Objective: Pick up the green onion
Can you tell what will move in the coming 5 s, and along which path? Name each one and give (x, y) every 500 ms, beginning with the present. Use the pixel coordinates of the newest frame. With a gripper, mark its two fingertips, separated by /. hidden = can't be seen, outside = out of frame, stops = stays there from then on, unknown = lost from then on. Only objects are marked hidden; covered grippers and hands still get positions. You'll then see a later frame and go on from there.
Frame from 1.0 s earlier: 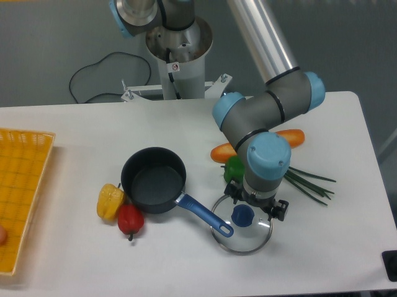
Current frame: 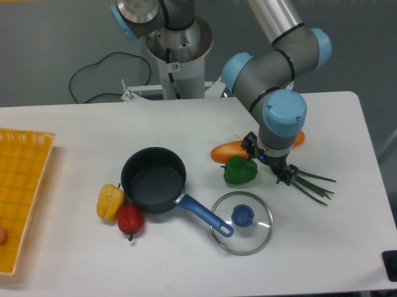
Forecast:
green onion: (289, 171) (289, 171) (289, 171) (289, 171) (289, 171) (289, 171) (289, 171) (289, 171) (289, 171) (289, 171) (292, 156)
gripper: (279, 179)/(253, 158) (269, 170)/(252, 144) (266, 165)/(255, 137) (267, 159)/(263, 130) (253, 156)/(253, 127) (251, 147)/(252, 119) (245, 147)/(246, 122) (245, 147)/(245, 124) (242, 148)/(243, 125) (241, 148)/(242, 125) (243, 145)/(242, 130)

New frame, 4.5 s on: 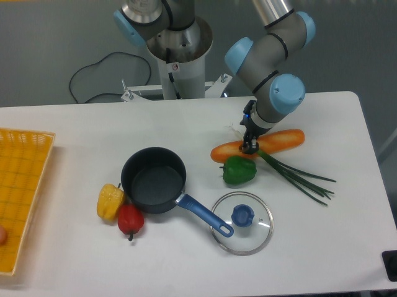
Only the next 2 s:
green onion: (289, 171) (292, 156) (294, 140) (297, 136) (301, 130)
gripper: (241, 148)/(242, 125) (243, 145)/(242, 130) (242, 139)/(242, 137) (247, 141)/(247, 141) (252, 144)/(252, 144)

